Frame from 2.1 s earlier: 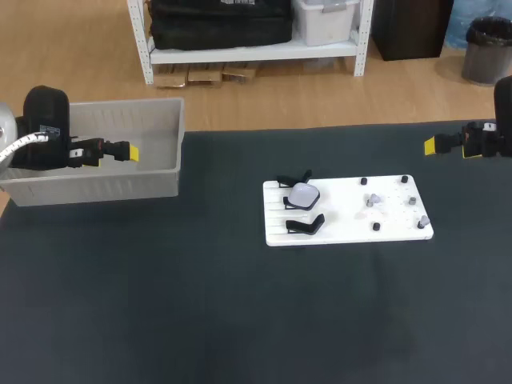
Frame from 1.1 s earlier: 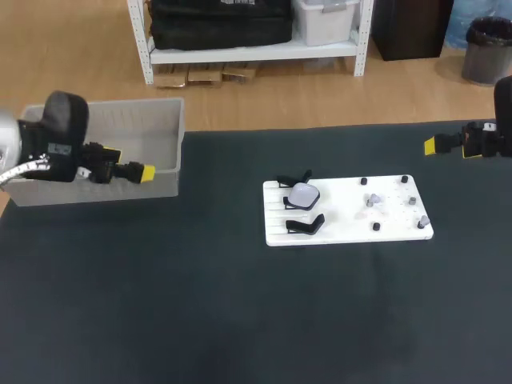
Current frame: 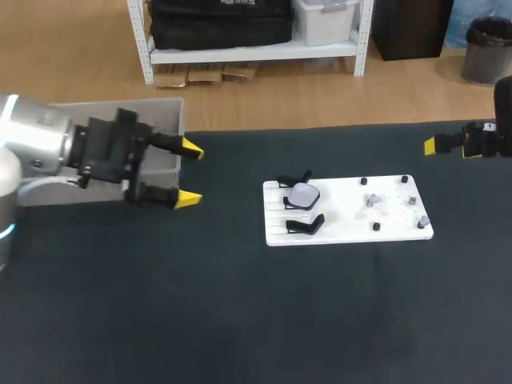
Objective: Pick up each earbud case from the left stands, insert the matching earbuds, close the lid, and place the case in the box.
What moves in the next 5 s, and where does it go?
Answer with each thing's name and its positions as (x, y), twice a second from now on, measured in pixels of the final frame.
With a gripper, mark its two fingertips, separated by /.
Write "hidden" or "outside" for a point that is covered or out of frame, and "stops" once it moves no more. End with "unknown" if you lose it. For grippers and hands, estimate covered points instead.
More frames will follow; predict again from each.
robot's left gripper: (201, 155)/(199, 196) (240, 174)/(242, 211) (244, 174)/(248, 210) (266, 177)/(274, 211) (277, 174)/(285, 206) (282, 177)/(287, 210) (293, 181)/(299, 210) (299, 189)/(303, 208) (301, 193)/(304, 208) (303, 197)/(305, 205) (299, 191)/(300, 199)

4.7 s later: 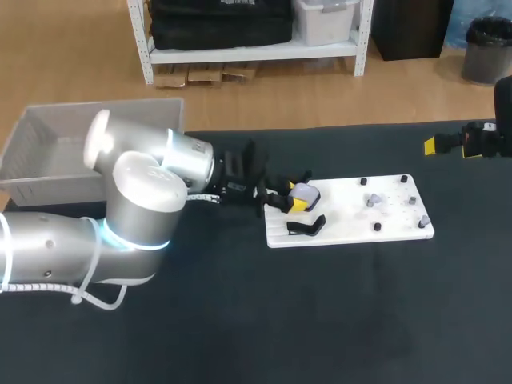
lavender earbud case: (304, 195) (304, 179) (306, 164) (316, 156) (319, 158) (313, 152) (304, 145) (296, 142) (296, 143) (301, 146) (302, 146)
robot's left gripper: (302, 197)/(304, 205) (299, 183)/(301, 191) (306, 163)/(307, 172) (319, 157)/(320, 167) (319, 163)/(320, 172) (318, 154)/(318, 163) (307, 149)/(309, 158) (298, 145)/(300, 153) (301, 146)/(303, 154) (305, 150)/(307, 158) (305, 150)/(307, 157)
robot's right gripper: (428, 152)/(464, 155) (428, 152)/(464, 155) (368, 165)/(404, 164) (336, 173)/(370, 171) (333, 166)/(366, 163) (361, 170)/(397, 166) (390, 191)/(437, 183) (390, 199)/(440, 190) (404, 224)/(454, 216) (404, 241)/(449, 223) (413, 243)/(450, 226)

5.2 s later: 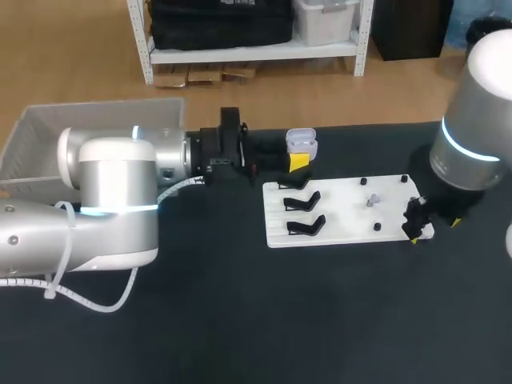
lavender earbud: hidden (425, 220) (425, 220) hidden (410, 173) (397, 169) (376, 156) (359, 151) (341, 145) (317, 136) (307, 136)
robot's right gripper: (414, 239)/(447, 224) (419, 231)/(439, 223) (423, 228)/(432, 225) (428, 219)/(436, 217) (413, 188)/(422, 187) (392, 175)/(402, 173) (375, 165)/(385, 166) (349, 149)/(357, 153) (340, 152)/(348, 158) (316, 136)/(324, 141) (307, 137)/(314, 142)

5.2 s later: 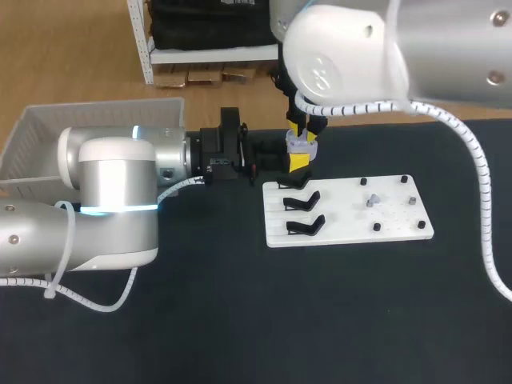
robot's right gripper: (304, 138)/(312, 142) (303, 140)/(311, 144) (305, 142)/(312, 146) (303, 145)/(311, 149) (301, 139)/(317, 149) (302, 144)/(341, 163) (322, 163)/(376, 182) (335, 178)/(386, 192) (353, 195)/(399, 208) (366, 202)/(393, 211) (369, 203)/(388, 210)

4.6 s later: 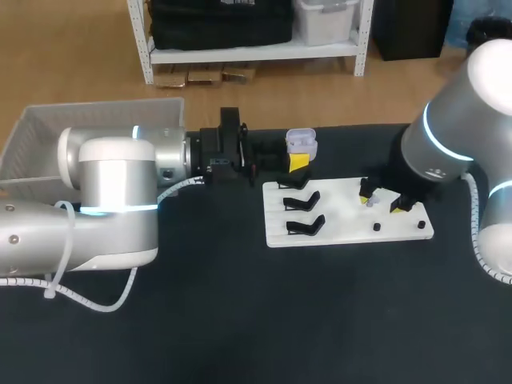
lavender earbud: (375, 198) (375, 198) (375, 198) (375, 199) (375, 199) (375, 193) (366, 170) (335, 137) (309, 135) (305, 137) (301, 139)
robot's right gripper: (366, 203)/(391, 211) (369, 204)/(386, 210) (367, 202)/(383, 207) (367, 203)/(381, 207) (371, 203)/(379, 206) (371, 196)/(379, 199) (361, 173)/(369, 173) (327, 137)/(336, 135) (303, 135)/(311, 132) (299, 136)/(306, 133) (296, 141)/(303, 138)

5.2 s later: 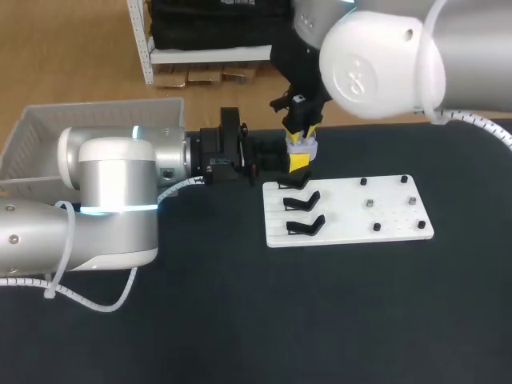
lavender earbud case: (302, 146) (302, 146) (302, 146) (302, 146) (302, 146) (302, 146) (302, 146) (301, 146) (277, 132) (205, 108) (150, 105)
robot's left gripper: (305, 149)/(307, 157) (305, 150)/(307, 158) (305, 150)/(307, 158) (305, 150)/(307, 157) (305, 149)/(307, 157) (305, 149)/(307, 157) (305, 149)/(307, 157) (305, 150)/(307, 157) (287, 131)/(289, 139) (210, 101)/(213, 110) (132, 119)/(135, 127)
robot's right gripper: (296, 140)/(303, 137) (294, 143)/(301, 140) (293, 146)/(300, 142) (289, 146)/(300, 140) (289, 142)/(301, 136) (290, 118)/(303, 113) (301, 128)/(313, 125) (302, 134)/(316, 131) (324, 119)/(356, 120) (323, 124)/(367, 126) (323, 125)/(367, 126)

